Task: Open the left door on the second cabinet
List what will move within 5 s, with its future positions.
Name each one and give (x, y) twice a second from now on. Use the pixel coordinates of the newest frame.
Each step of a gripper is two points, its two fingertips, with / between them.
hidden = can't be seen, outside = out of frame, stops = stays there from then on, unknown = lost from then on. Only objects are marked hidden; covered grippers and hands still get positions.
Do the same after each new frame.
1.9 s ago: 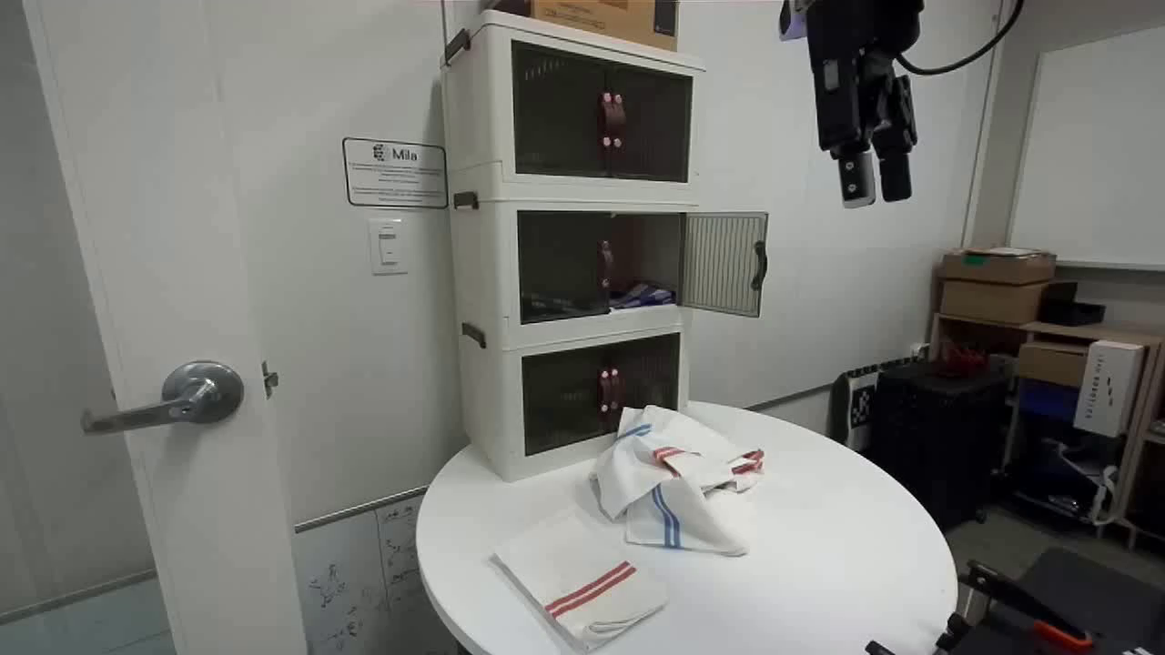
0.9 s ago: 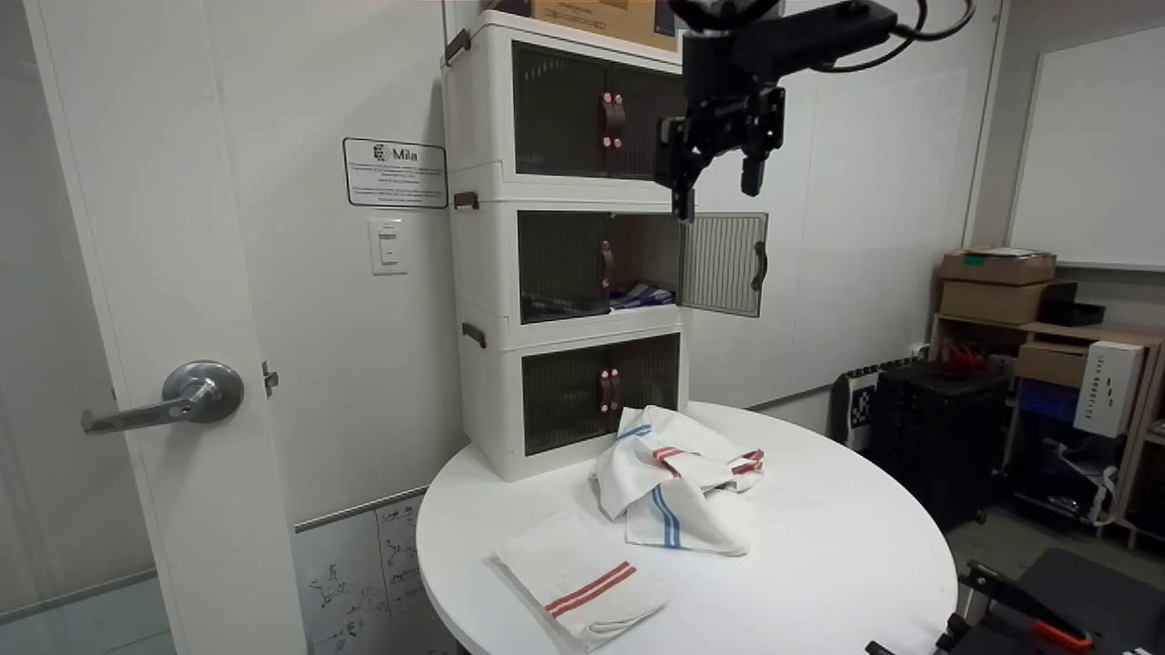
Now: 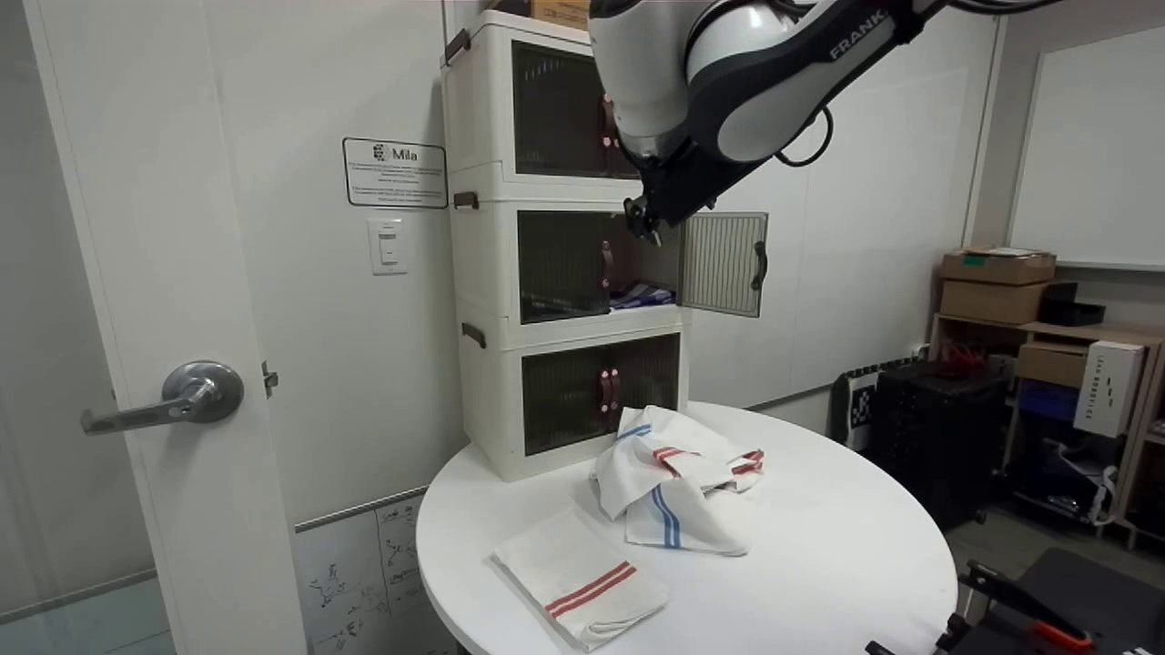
gripper: (704, 205)/(656, 239) (695, 206)/(647, 237) (695, 206)/(647, 237) (687, 213)/(638, 245) (660, 220)/(612, 252) (654, 219)/(609, 250) (648, 233)/(604, 262) (641, 238)/(600, 264) (628, 242)/(588, 266) stops

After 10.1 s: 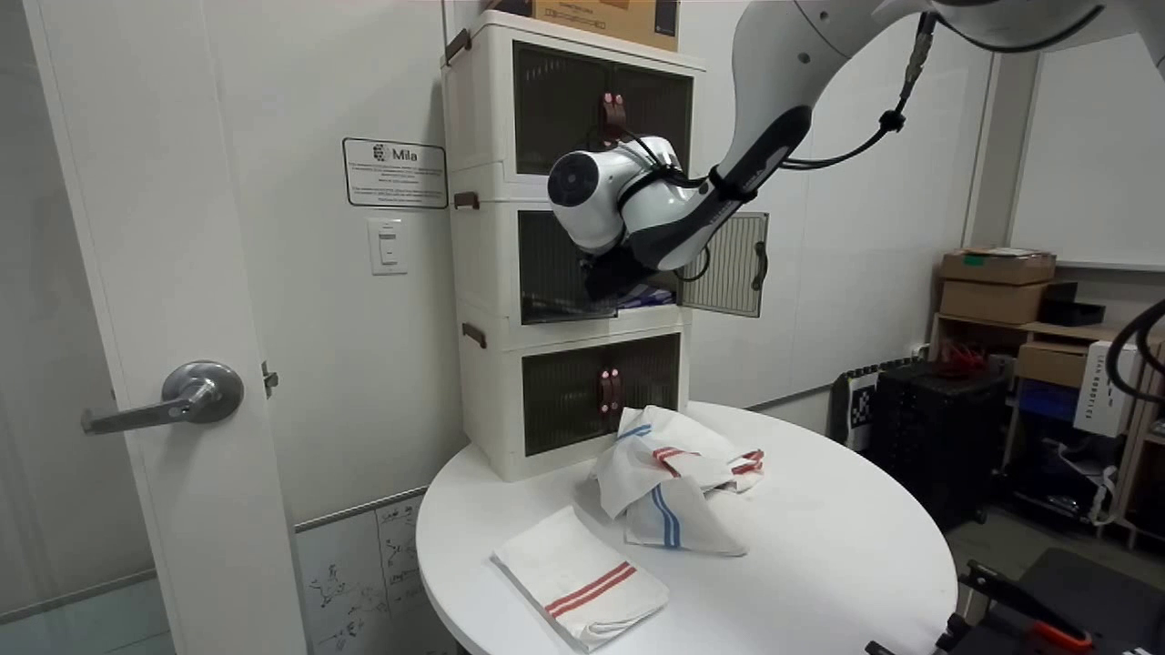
smoky translucent cabinet door with brown handle: (568, 266) (570, 267) (572, 267) (572, 268) (572, 269) (570, 270) (568, 271) (562, 272) (552, 273) (538, 274) (560, 272)
gripper: (618, 263)/(615, 265) (622, 264)/(619, 266) (623, 265)/(620, 267) (624, 270)/(603, 281) (624, 272)/(581, 295) (621, 271)/(578, 293) (603, 268)/(555, 286) (594, 270)/(544, 286) (577, 273)/(526, 290) (523, 274)/(468, 298) (481, 252)/(424, 281)

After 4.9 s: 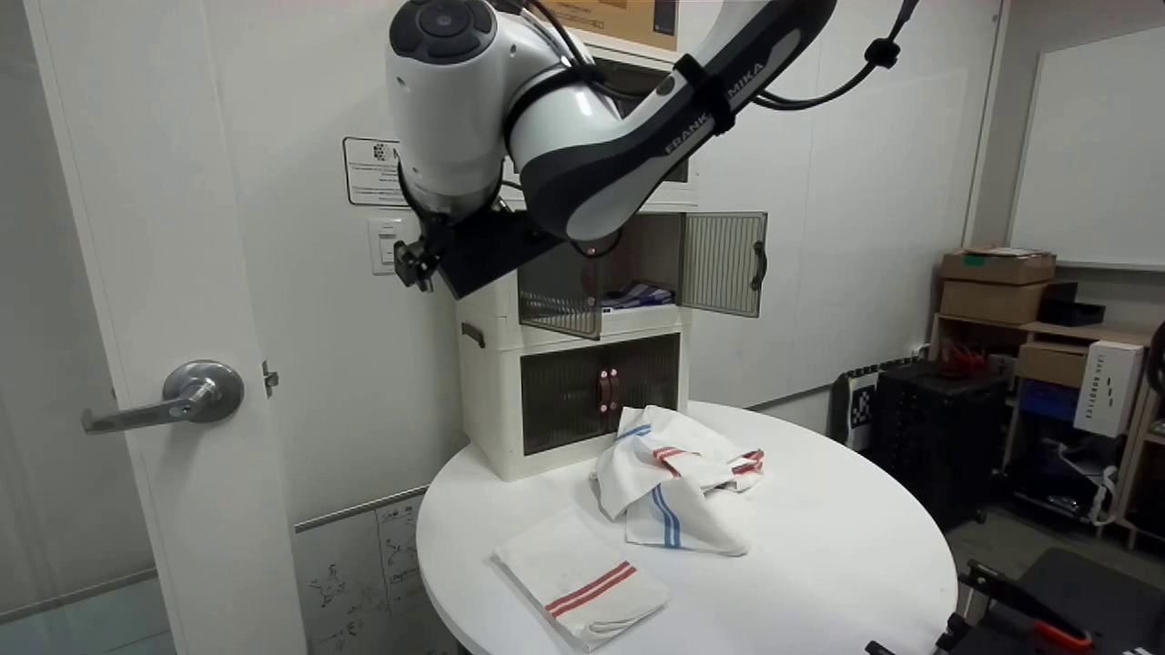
gripper: (482, 255)/(425, 283) (485, 245)/(430, 276) (506, 207)/(452, 224) (563, 184)/(513, 189) (574, 180)/(526, 176) (579, 178)/(532, 173) (579, 209)/(534, 209) (568, 227)/(525, 230) (562, 233)/(520, 238) (576, 235)/(537, 241) (583, 235)/(545, 241)

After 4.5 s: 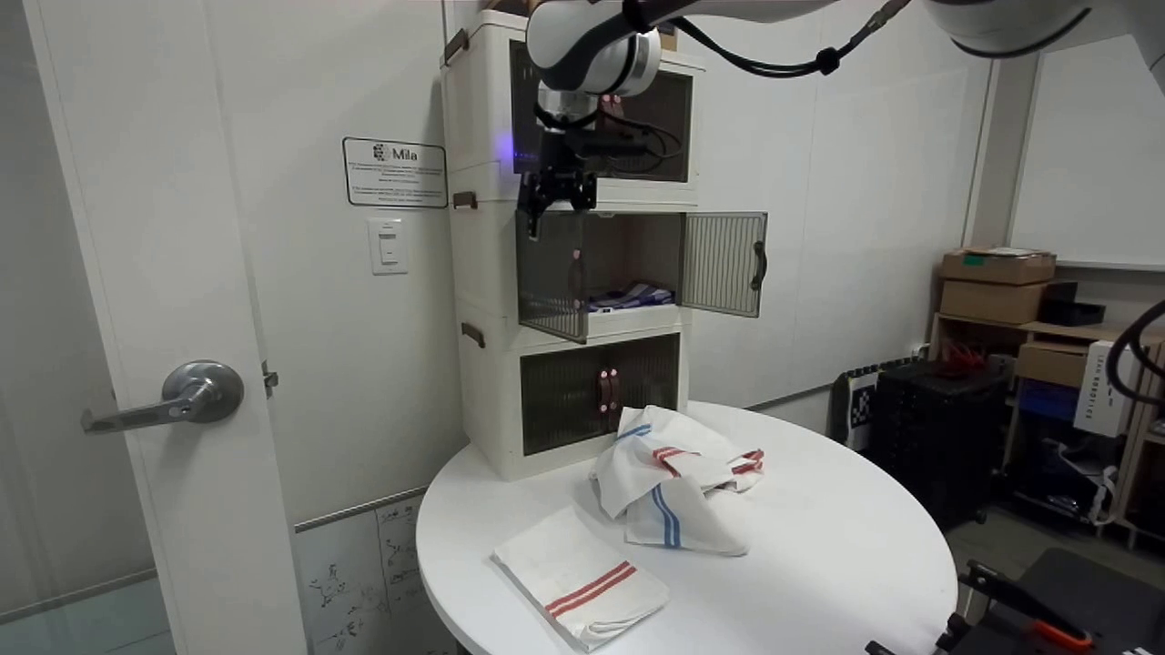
gripper: (577, 235)/(538, 241) (582, 236)/(544, 241) (559, 236)/(520, 241) (551, 230)/(513, 234) (526, 190)/(478, 190) (513, 117)/(453, 109) (579, 111)/(523, 107) (621, 147)/(569, 149) (657, 169)/(604, 171) (689, 196)/(635, 200) (699, 234)/(645, 232)

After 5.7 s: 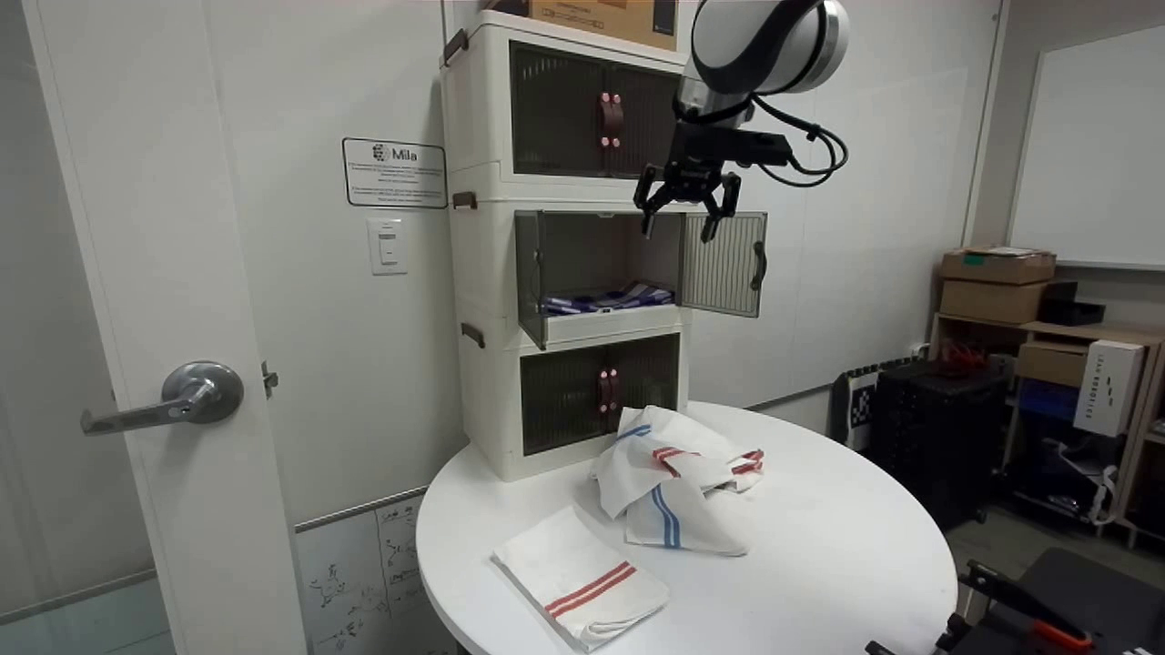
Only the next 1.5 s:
gripper: (702, 241)/(648, 237) (747, 264)/(703, 267) (814, 262)/(783, 273) (809, 247)/(778, 259)

